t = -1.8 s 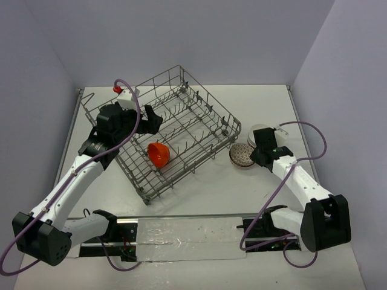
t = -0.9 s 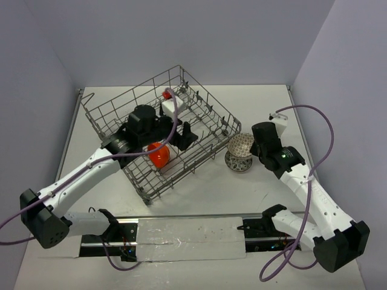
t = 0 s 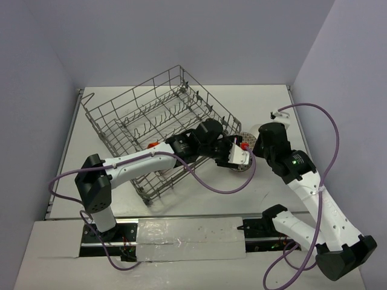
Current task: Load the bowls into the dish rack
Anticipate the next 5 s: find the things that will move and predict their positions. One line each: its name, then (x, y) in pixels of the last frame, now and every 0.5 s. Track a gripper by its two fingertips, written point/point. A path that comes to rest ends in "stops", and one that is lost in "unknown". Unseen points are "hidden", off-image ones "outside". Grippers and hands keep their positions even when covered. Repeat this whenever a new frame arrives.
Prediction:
brown lattice-patterned bowl: (245, 144) (244, 144) (244, 144) (244, 144) (244, 146) (243, 147) (241, 148) (219, 120) (183, 124) (170, 126) (170, 133)
robot's left gripper: (242, 147)/(240, 162) (245, 157)/(244, 163) (244, 158)/(244, 161) (241, 159)/(240, 163) (238, 157)/(237, 163) (238, 163)/(238, 163) (237, 165)/(237, 165) (219, 130)/(220, 131) (178, 120)/(178, 120) (172, 120)/(172, 120) (173, 126)/(174, 126)
robot's right gripper: (258, 145)/(258, 145) (258, 145)/(258, 145) (258, 144)/(258, 144) (257, 144)/(258, 144) (257, 145)/(257, 146) (255, 144)/(256, 144) (250, 138)/(271, 142) (261, 127)/(283, 132) (250, 129)/(272, 133) stops

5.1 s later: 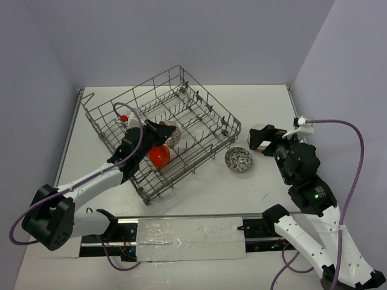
brown lattice-patterned bowl: (171, 134) (172, 135) (172, 137) (171, 137) (172, 137) (170, 140) (168, 142) (167, 143) (166, 146) (166, 150) (166, 150)
robot's left gripper: (174, 127)/(174, 127) (175, 127)/(175, 126) (173, 130)/(174, 129) (174, 129)/(174, 128) (173, 128)/(174, 126) (173, 130)/(174, 127) (171, 137)/(174, 129) (169, 142)/(173, 130) (166, 144)/(170, 129) (164, 144)/(169, 127) (162, 129)/(172, 112)

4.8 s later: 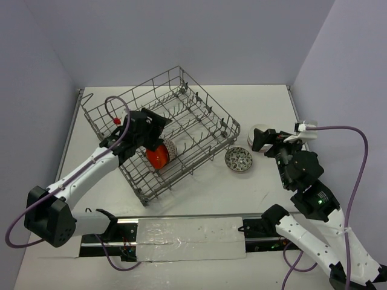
pink bowl with black floral interior: (239, 159) (239, 159) (239, 159) (239, 159) (239, 159) (239, 158) (242, 156) (241, 151) (239, 150) stops
robot's left gripper: (163, 139)/(170, 120) (171, 118)/(189, 112) (220, 123)/(234, 141) (208, 126)/(222, 146) (205, 134)/(218, 153) (209, 137)/(219, 158) (218, 147)/(224, 170) (231, 154)/(231, 179) (238, 158)/(236, 170) (235, 164)/(233, 173) (232, 163)/(230, 171)
robot's right gripper: (256, 129)/(280, 132) (260, 135)/(280, 145) (258, 146)/(274, 157) (251, 158)/(261, 166) (249, 158)/(255, 162) (248, 160)/(252, 162) (254, 161)/(254, 161) (251, 149)/(252, 149) (251, 152)/(252, 152) stops

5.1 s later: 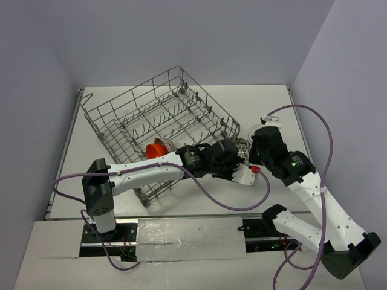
pink bowl with black floral interior: (237, 152) (236, 153) (236, 155) (221, 127) (194, 121) (179, 126) (177, 130) (177, 133) stops
robot's left gripper: (232, 164)/(230, 172) (232, 166)/(231, 169) (233, 171)/(232, 171) (224, 143)/(224, 143) (190, 113)/(190, 113) (182, 120)/(182, 120) (179, 121)/(179, 121) (179, 125)/(180, 124) stops
robot's right gripper: (251, 153)/(252, 153) (251, 153)/(252, 153) (244, 148)/(263, 149) (256, 135)/(279, 139) (254, 134)/(276, 139) (254, 133)/(276, 138) (254, 134)/(276, 138) (254, 134)/(277, 138) stops

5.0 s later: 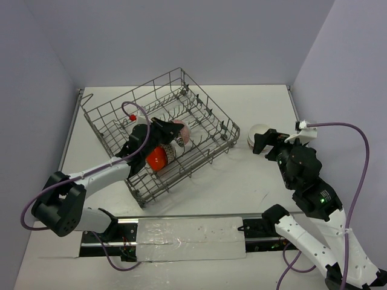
pink bowl with black floral interior: (179, 134) (182, 129) (185, 131) (183, 134) (182, 139) (181, 142) stops
robot's left gripper: (182, 125)/(182, 125) (186, 120)/(186, 119) (189, 122)/(189, 122) (186, 124)/(186, 124) (185, 128)/(186, 125) (183, 136)/(187, 123) (181, 129)/(188, 114) (160, 107)/(180, 107) (149, 120)/(169, 132) (150, 121)/(170, 134) (153, 122)/(172, 136)
robot's right gripper: (257, 134)/(280, 138) (256, 135)/(280, 139) (257, 135)/(280, 139) (257, 134)/(280, 138) (258, 134)/(281, 138) (257, 134)/(281, 139) (258, 134)/(281, 139) (264, 133)/(283, 145) (268, 135)/(280, 147) (270, 137)/(277, 143) (272, 140)/(272, 140)

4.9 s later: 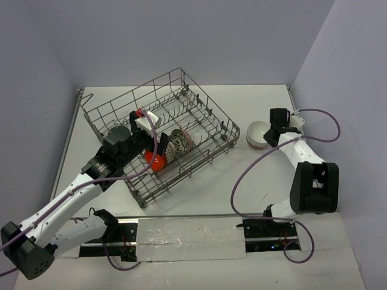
plain white bowl: (260, 134) (259, 128) (253, 120) (232, 127) (225, 133) (223, 139) (222, 141) (221, 140) (220, 139) (205, 119) (195, 105)
robot's left gripper: (152, 122)/(171, 136) (161, 126)/(177, 142) (186, 125)/(196, 149) (217, 133)/(217, 154) (220, 148)/(216, 162) (219, 154)/(217, 162) (220, 156)/(218, 162) (219, 157)/(219, 158) (219, 159)/(219, 160) (211, 137)/(211, 138) (201, 112)/(202, 113)
robot's right gripper: (272, 140)/(272, 141) (272, 135)/(273, 135) (269, 126)/(270, 126) (250, 124)/(250, 124) (241, 129)/(242, 129) (239, 135)/(239, 135) (239, 135)/(239, 135) (238, 135)/(239, 135) (226, 135)/(251, 128) (251, 120)/(277, 121) (249, 120)/(274, 122)

